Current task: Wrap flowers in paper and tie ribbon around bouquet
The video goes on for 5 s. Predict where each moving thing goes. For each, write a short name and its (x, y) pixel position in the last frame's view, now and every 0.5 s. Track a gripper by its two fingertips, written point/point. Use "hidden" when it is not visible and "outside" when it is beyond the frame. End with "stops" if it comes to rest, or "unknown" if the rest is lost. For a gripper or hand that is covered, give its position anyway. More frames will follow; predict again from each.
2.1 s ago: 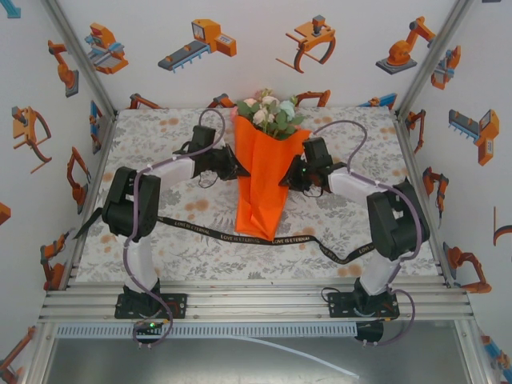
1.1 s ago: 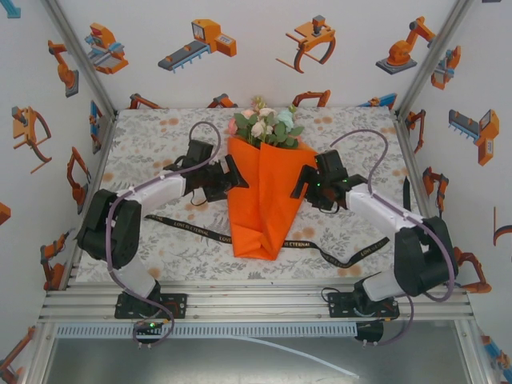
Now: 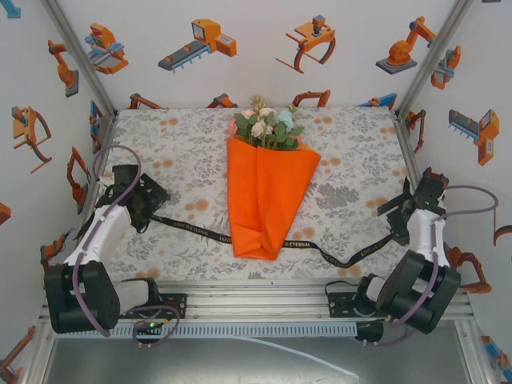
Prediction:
black printed ribbon: (260, 240) (260, 240) (258, 236) (260, 236) (263, 234) (273, 209) (262, 196) (252, 184) (256, 181) stops
robot's left gripper: (137, 211)/(154, 192) (131, 216)/(150, 196) (127, 222)/(146, 201) (134, 231)/(147, 214) (149, 201)/(149, 201) (163, 168)/(163, 168) (177, 148)/(177, 148) (197, 151)/(197, 151) (271, 128)/(279, 134) (268, 144)/(281, 161) (277, 160)/(284, 178)
robot's right gripper: (393, 212)/(405, 231) (399, 226)/(399, 227) (428, 169)/(428, 169) (409, 170)/(409, 170) (410, 169)/(410, 169) (413, 147)/(413, 147) (336, 117)/(336, 117) (222, 131)/(239, 138) (306, 128)/(323, 138) (322, 143)/(339, 154) (329, 151)/(346, 163)

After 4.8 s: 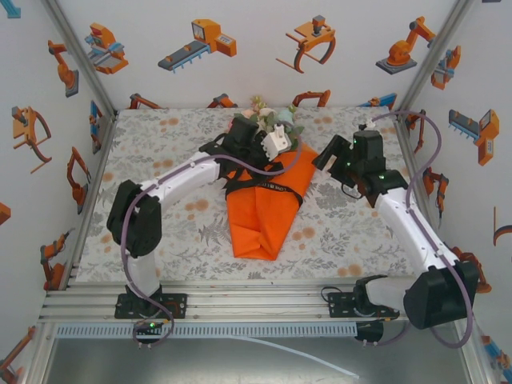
robot's left gripper: (272, 151)/(280, 170) (277, 169)/(283, 184) (279, 174)/(279, 174) (278, 174)/(278, 174) (274, 176)/(274, 176) (270, 174)/(271, 176) (254, 165)/(263, 177) (266, 184)/(275, 196) (265, 165)/(275, 180) (274, 169)/(279, 177) (272, 175)/(272, 175)
robot's right gripper: (325, 152)/(342, 163) (330, 153)/(346, 164) (315, 161)/(334, 162) (278, 184)/(287, 166) (270, 183)/(275, 168) (271, 176)/(271, 176) (272, 171)/(272, 171) (276, 161)/(276, 161) (274, 167)/(274, 167) (275, 166)/(275, 166) (274, 161)/(274, 161)

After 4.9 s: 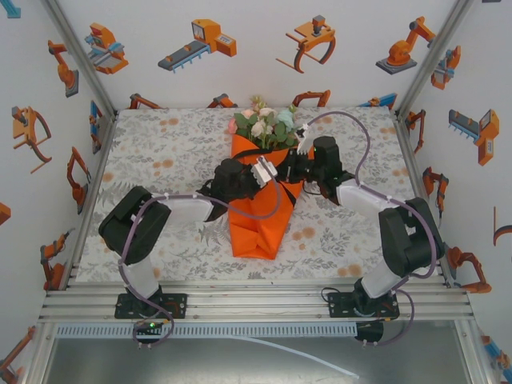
black printed ribbon: (262, 176) (261, 174) (259, 177) (259, 177) (258, 177) (258, 179) (259, 182) (260, 185) (262, 187) (265, 192) (265, 195)
robot's left gripper: (273, 174)/(273, 174) (268, 162)/(268, 162) (265, 160)/(265, 160) (255, 157)/(255, 157) (254, 158)/(254, 158) (239, 153)/(249, 147) (217, 152)/(231, 152) (206, 173)/(219, 164) (204, 171)/(204, 171) (182, 187)/(182, 187) (157, 196)/(157, 196)
robot's right gripper: (274, 161)/(274, 161) (276, 155)/(282, 155) (279, 175)/(288, 174) (264, 174)/(273, 172) (261, 166)/(267, 165) (263, 172)/(263, 172) (280, 168)/(280, 168) (285, 188)/(285, 188) (299, 179)/(299, 179) (350, 185)/(350, 185) (379, 196)/(379, 196)

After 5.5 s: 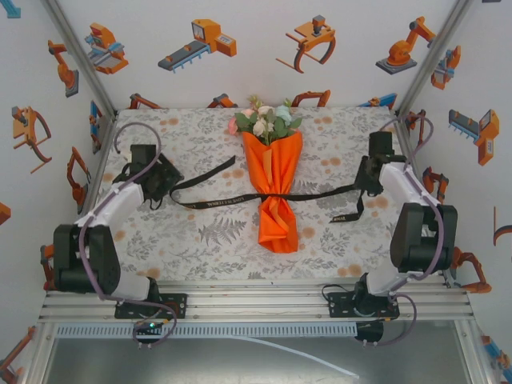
black printed ribbon: (264, 196) (264, 196) (264, 196) (266, 195) (268, 195) (270, 193) (274, 189) stops
robot's left gripper: (157, 181)/(170, 170) (219, 158)/(235, 173) (220, 172)/(232, 191) (244, 182)/(253, 200) (258, 187)/(259, 189) (252, 189)/(252, 189) (246, 181)/(246, 181) (245, 183)/(246, 183) (216, 161)/(228, 166) (197, 176)/(215, 187) (221, 196)/(233, 204)
robot's right gripper: (363, 178)/(373, 181) (304, 191)/(313, 180) (294, 191)/(294, 188) (288, 185)/(288, 185) (286, 183)/(286, 183) (310, 177)/(310, 177) (332, 175)/(332, 175) (341, 177)/(341, 177) (342, 166)/(353, 168) (313, 192)/(322, 189) (316, 183)/(316, 183)

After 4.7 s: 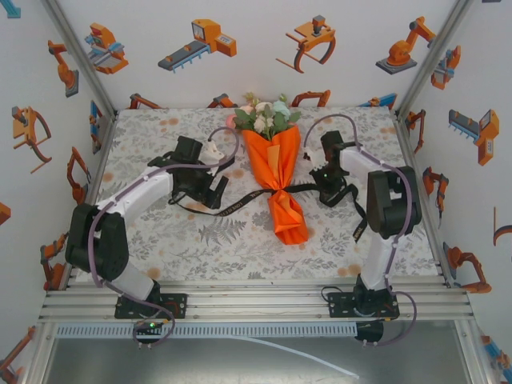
bouquet in orange paper: (274, 162) (274, 162) (273, 162) (267, 163) (263, 163) stops
black printed ribbon: (274, 190) (274, 190) (274, 190) (275, 190) (273, 189) (267, 187) (260, 185) stops
robot's left gripper: (205, 183)/(223, 194) (226, 201)/(234, 206) (243, 174)/(243, 174) (255, 152)/(255, 152) (256, 156)/(256, 156) (258, 164)/(258, 164) (257, 158)/(257, 158) (258, 152)/(258, 152) (257, 149)/(259, 149) (215, 140)/(226, 139) (229, 169)/(242, 169)
robot's right gripper: (318, 192)/(319, 191) (316, 180)/(316, 180) (312, 189)/(323, 186) (318, 192)/(324, 191) (307, 168)/(307, 168) (240, 141)/(247, 147) (287, 142)/(298, 145) (250, 170)/(260, 166) (256, 159)/(258, 159) (261, 163)/(261, 163) (258, 164)/(258, 164)

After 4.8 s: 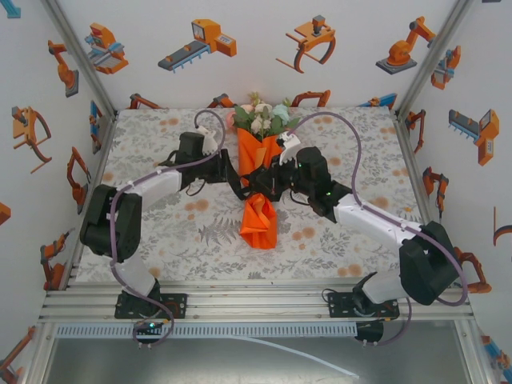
bouquet in orange paper: (262, 163) (262, 163) (258, 163) (255, 163) (253, 163) (252, 163) (250, 162) stops
black printed ribbon: (258, 185) (258, 185) (254, 184) (250, 184) (246, 183) (246, 183) (244, 180) stops
robot's left gripper: (226, 166)/(236, 165) (241, 164)/(247, 165) (225, 159)/(225, 159) (212, 175)/(222, 169) (203, 194)/(211, 187) (214, 186)/(217, 180) (204, 153)/(204, 153) (193, 167)/(202, 163) (203, 196)/(207, 184) (201, 195)/(203, 182) (197, 190)/(197, 190)
robot's right gripper: (260, 166)/(260, 166) (258, 165)/(258, 165) (262, 165)/(262, 165) (262, 164)/(262, 164) (260, 163)/(260, 163) (259, 164)/(259, 164) (268, 157)/(268, 157) (272, 162)/(272, 162) (267, 162)/(267, 162) stops

